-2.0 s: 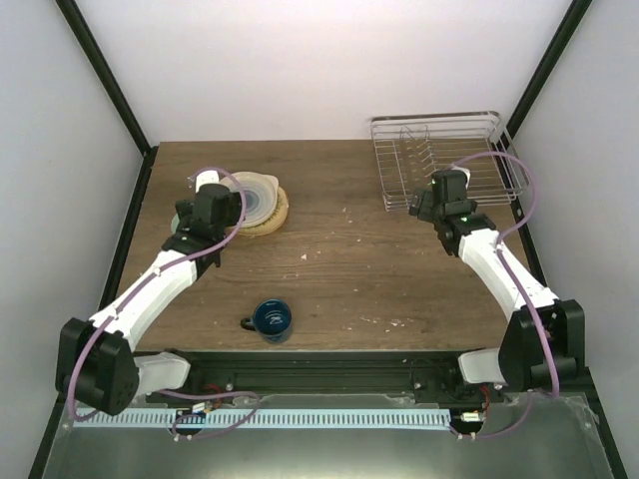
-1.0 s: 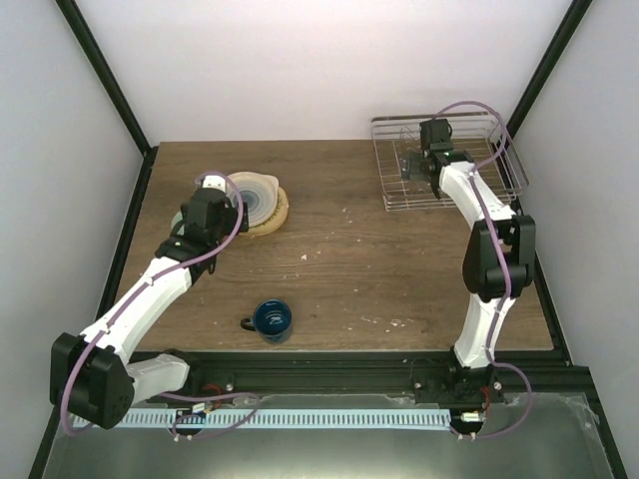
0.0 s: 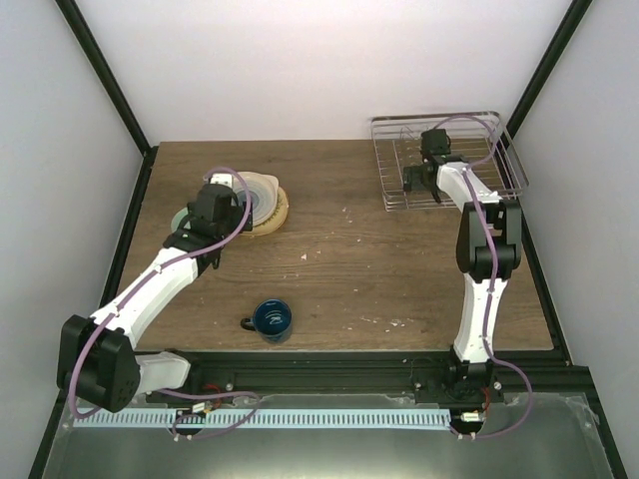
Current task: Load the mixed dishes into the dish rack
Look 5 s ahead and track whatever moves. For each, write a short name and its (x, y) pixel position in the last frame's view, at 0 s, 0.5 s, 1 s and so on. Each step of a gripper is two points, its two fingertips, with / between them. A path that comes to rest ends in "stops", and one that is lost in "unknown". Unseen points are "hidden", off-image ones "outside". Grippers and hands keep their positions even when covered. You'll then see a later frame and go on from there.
wire dish rack: (446, 162) (446, 176) (435, 193) (434, 202) (436, 205) stops
robot's left gripper: (206, 204)/(245, 206) (208, 205)/(247, 207) (210, 205)/(248, 207) (211, 205)/(249, 207) (211, 205)/(250, 207) (216, 205)/(254, 207) (278, 178)/(313, 188) (328, 191)/(359, 206) (341, 205)/(371, 220) stops
robot's right gripper: (410, 185)/(443, 185) (408, 197)/(441, 200) (383, 222)/(418, 223) (380, 237)/(416, 240) (373, 236)/(409, 238) (381, 227)/(417, 229) (403, 201)/(443, 207) (471, 213)/(509, 230) (486, 226)/(520, 247) (479, 229)/(511, 251) (485, 237)/(518, 260)

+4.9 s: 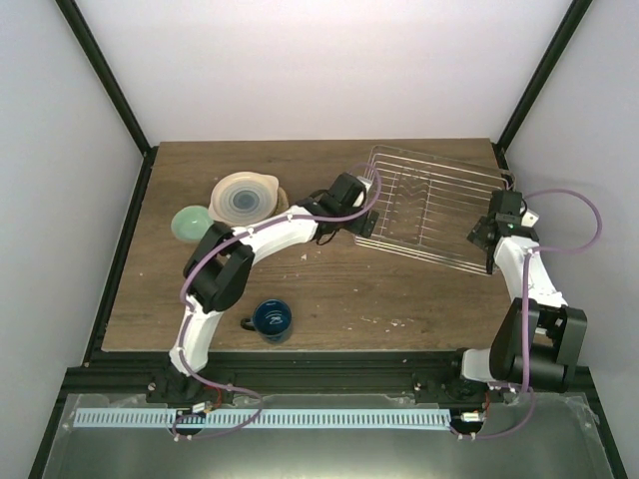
robot's left gripper: (343, 207)/(373, 221) (342, 207)/(372, 220) (330, 214)/(361, 228) (334, 216)/(365, 230) (338, 212)/(369, 226) (334, 211)/(364, 226) (334, 226)/(364, 242) (336, 237)/(364, 255) (339, 216)/(369, 233) (342, 214)/(371, 231) (346, 219)/(367, 230)
robot's right gripper: (485, 237)/(518, 259) (478, 242)/(510, 263) (474, 243)/(507, 262) (473, 238)/(508, 253) (474, 237)/(510, 252) (475, 236)/(511, 250) (474, 239)/(511, 253) (476, 236)/(512, 250) (479, 229)/(516, 243) (492, 210)/(530, 227) (491, 186)/(530, 204)

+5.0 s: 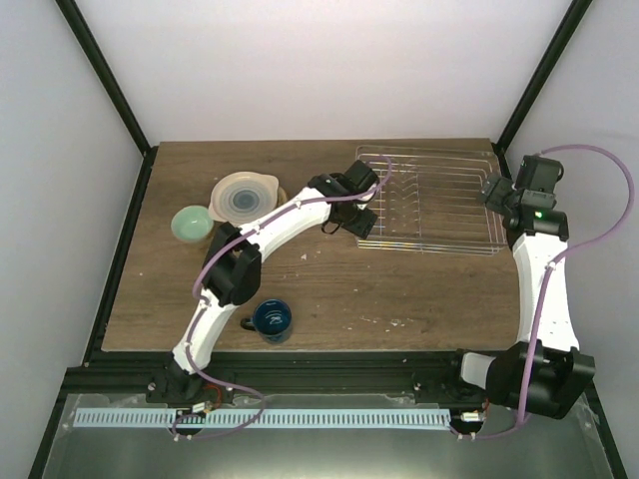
wire dish rack: (430, 200) (431, 205) (427, 215) (419, 225) (406, 233) (395, 237) stops
robot's left gripper: (346, 219)/(367, 230) (345, 222)/(372, 236) (344, 237)/(372, 254) (329, 247)/(358, 265) (309, 256)/(339, 275) (289, 257)/(319, 274) (296, 243)/(328, 262) (263, 197)/(297, 204) (199, 189)/(233, 184) (194, 197)/(226, 190) (205, 197)/(227, 192)
robot's right gripper: (490, 186)/(530, 204) (462, 186)/(501, 200) (465, 195)/(504, 207) (487, 204)/(526, 219) (486, 206)/(525, 221) (482, 211)/(520, 225) (471, 203)/(509, 218) (414, 194)/(452, 198) (373, 217)/(409, 213) (369, 226)/(405, 221) (370, 227)/(405, 223)

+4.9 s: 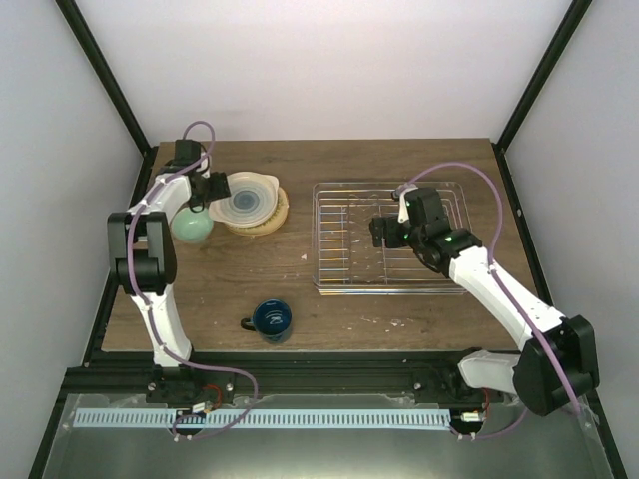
cream plate with blue rings: (245, 199) (248, 199) (250, 195) (241, 195) (243, 189) (263, 183) (299, 181) (332, 189) (350, 197) (359, 190) (370, 185)
robot's left gripper: (204, 197)/(227, 190) (214, 199)/(221, 197) (216, 198)/(218, 197) (207, 204)/(209, 203) (212, 196)/(214, 195) (223, 188)/(225, 187) (259, 176)/(261, 176) (295, 178)/(298, 178) (319, 175)/(322, 176) (323, 172)/(325, 173) (331, 167)/(333, 168)
robot's right gripper: (370, 227)/(405, 222) (370, 229)/(405, 224) (369, 230)/(404, 226) (367, 233)/(402, 229) (362, 233)/(395, 228) (345, 228)/(375, 221) (369, 222)/(404, 221) (430, 205)/(466, 218) (442, 204)/(479, 217) stops

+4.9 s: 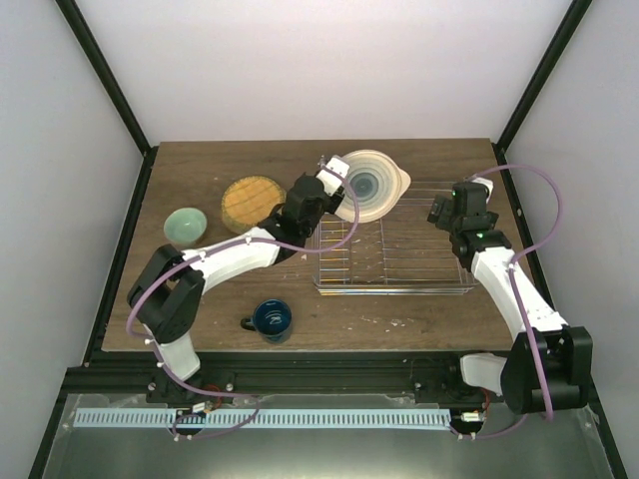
cream plate with blue rings: (368, 186) (377, 181) (374, 184) (373, 184) (372, 185) (372, 188) (372, 191) (375, 197) (377, 204) (372, 209) (362, 212)
robot's left gripper: (330, 167)/(333, 169) (339, 164)/(342, 165) (338, 168)/(340, 169) (336, 170)/(338, 172) (336, 172)/(338, 173) (337, 179)/(340, 180) (337, 182)/(339, 184) (341, 188)/(343, 189) (344, 193)/(346, 194) (341, 193)/(352, 200) (328, 188)/(357, 204)

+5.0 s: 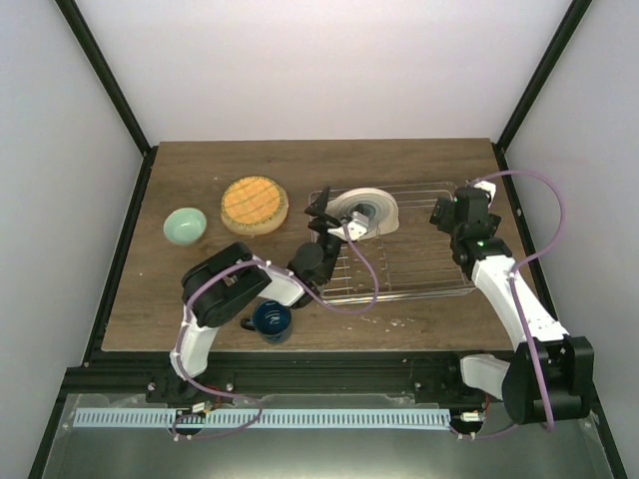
robot's left gripper: (327, 187)/(358, 204) (338, 179)/(370, 201) (262, 127)/(299, 135) (203, 175)/(233, 171) (214, 192)/(236, 186) (219, 198)/(238, 193) (222, 199)/(238, 194) (229, 205)/(242, 201) (235, 198)/(237, 197) (226, 197)/(229, 196) (217, 195)/(220, 194)
robot's right gripper: (445, 204)/(482, 218) (442, 207)/(480, 219) (430, 209)/(468, 217) (426, 210)/(464, 217) (425, 213)/(462, 220) stops

